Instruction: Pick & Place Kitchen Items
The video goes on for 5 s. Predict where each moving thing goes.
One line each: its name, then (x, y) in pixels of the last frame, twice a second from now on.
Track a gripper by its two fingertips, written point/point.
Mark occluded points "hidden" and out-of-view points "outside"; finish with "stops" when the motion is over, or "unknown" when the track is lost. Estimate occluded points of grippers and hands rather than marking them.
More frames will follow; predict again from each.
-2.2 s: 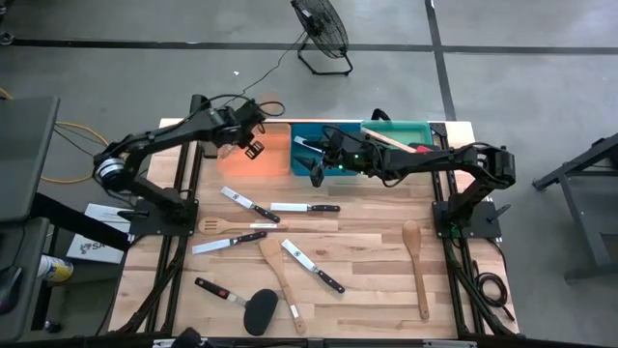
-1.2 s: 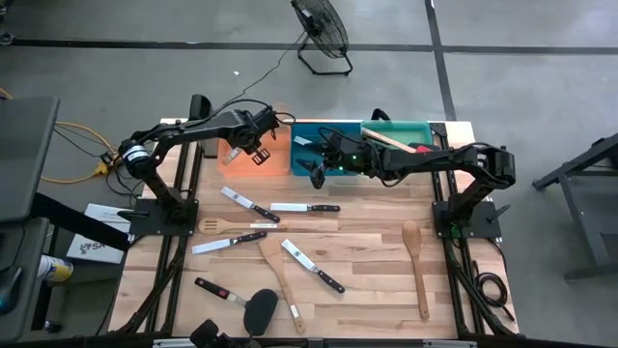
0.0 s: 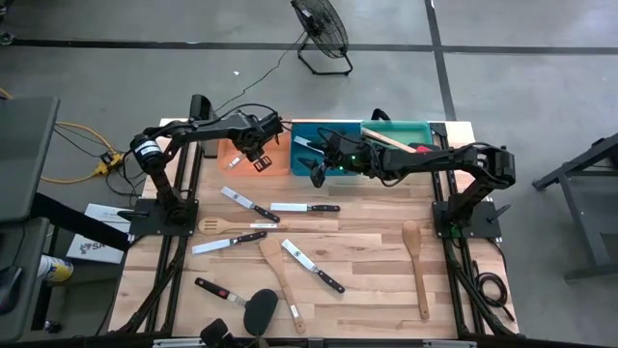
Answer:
robot's left gripper: (249, 147)/(253, 151) (249, 147)/(252, 152) (247, 146)/(252, 154) (245, 138)/(254, 150) (247, 133)/(257, 145) (251, 153)/(259, 165) (254, 168)/(260, 182) stops
robot's right gripper: (298, 157)/(306, 144) (298, 157)/(306, 144) (298, 157)/(307, 144) (298, 157)/(307, 144) (304, 166)/(311, 152) (313, 191)/(316, 175) (324, 209)/(325, 194) (327, 217)/(327, 203) (329, 214)/(329, 203) (333, 209)/(333, 205) (334, 209)/(334, 205)

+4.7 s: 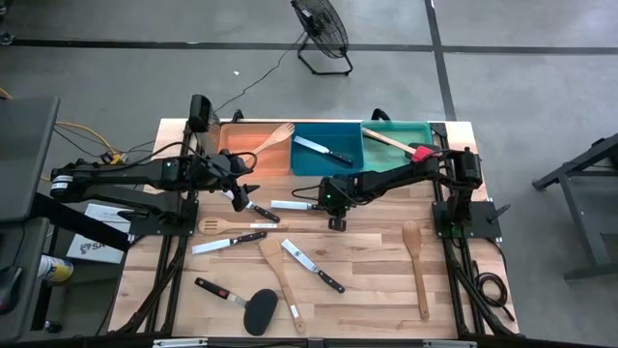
black-handled metal icing spatula: (305, 206) (310, 198) (314, 190) (319, 176) (326, 153) (328, 140) (326, 137) (325, 144) (326, 146) stops
robot's right gripper: (332, 209)/(333, 205) (334, 210)/(335, 206) (337, 205)/(337, 200) (345, 184)/(347, 179) (350, 164)/(351, 160) (349, 152)/(351, 148) (345, 153)/(348, 149) (343, 158)/(345, 155) (343, 161)/(345, 158) (341, 162)/(344, 157) (337, 156)/(344, 147)

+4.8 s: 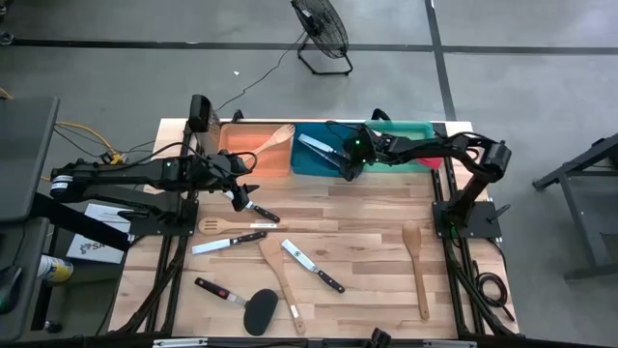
robot's right gripper: (339, 161)/(345, 152) (340, 151)/(348, 143) (350, 162)/(356, 155) (359, 198)/(365, 192) (380, 227)/(390, 221) (391, 244)/(403, 239) (402, 263)/(415, 259) (411, 265)/(423, 263) (411, 261)/(423, 260) stops

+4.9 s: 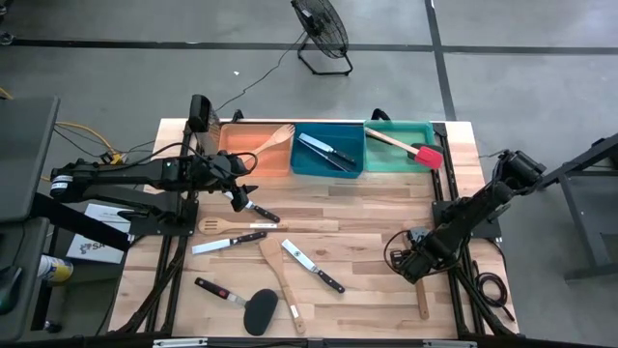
wooden spoon: (416, 267) (411, 264) (407, 260) (402, 257) (381, 240) (360, 224) (337, 205) (320, 190) (311, 186) (306, 185) (306, 185)
robot's left gripper: (251, 170)/(257, 184) (250, 171)/(257, 185) (250, 171)/(257, 185) (250, 171)/(257, 185) (251, 171)/(258, 185) (270, 178)/(275, 192) (295, 190)/(295, 206) (307, 191)/(303, 207) (307, 190)/(304, 206) (307, 190)/(304, 206) (307, 193)/(305, 200)
robot's right gripper: (411, 262)/(420, 261) (413, 260)/(418, 260) (412, 260)/(416, 259) (398, 249)/(401, 248) (377, 241)/(380, 239) (359, 227)/(362, 225) (335, 211)/(337, 208) (320, 198)/(322, 194) (306, 197)/(307, 193) stops

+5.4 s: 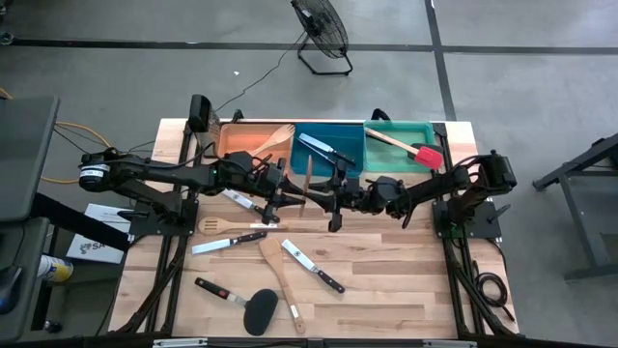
wooden spoon: (306, 185) (299, 178) (291, 171) (282, 163) (265, 149) (255, 134) (253, 133) (256, 136) (258, 139) stops
robot's left gripper: (307, 194)/(306, 199) (307, 193)/(306, 198) (302, 186)/(302, 191) (276, 161)/(279, 166) (258, 146)/(261, 150) (249, 139)/(253, 143) (244, 141)/(247, 144) (245, 147)/(248, 151) (246, 149)/(249, 152) (249, 151)/(251, 155) (252, 152)/(254, 156)
robot's right gripper: (304, 192)/(304, 187) (303, 195)/(304, 184) (303, 194)/(306, 177) (304, 184)/(310, 170) stops

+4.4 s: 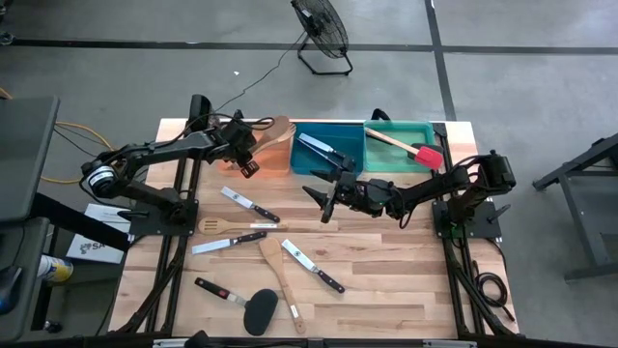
robot's left gripper: (248, 151)/(251, 154) (251, 153)/(253, 156) (251, 151)/(255, 157) (248, 150)/(255, 159) (246, 142)/(253, 151) (241, 140)/(248, 149) (241, 148)/(248, 159) (240, 155)/(246, 166) stops
robot's right gripper: (303, 187)/(309, 172) (303, 187)/(310, 172) (303, 186)/(310, 172) (303, 186)/(310, 172) (303, 189)/(309, 175) (297, 194)/(305, 179) (299, 210)/(306, 196) (312, 243)/(317, 228) (321, 268)/(326, 253) (324, 276)/(330, 261) (325, 287)/(329, 270)

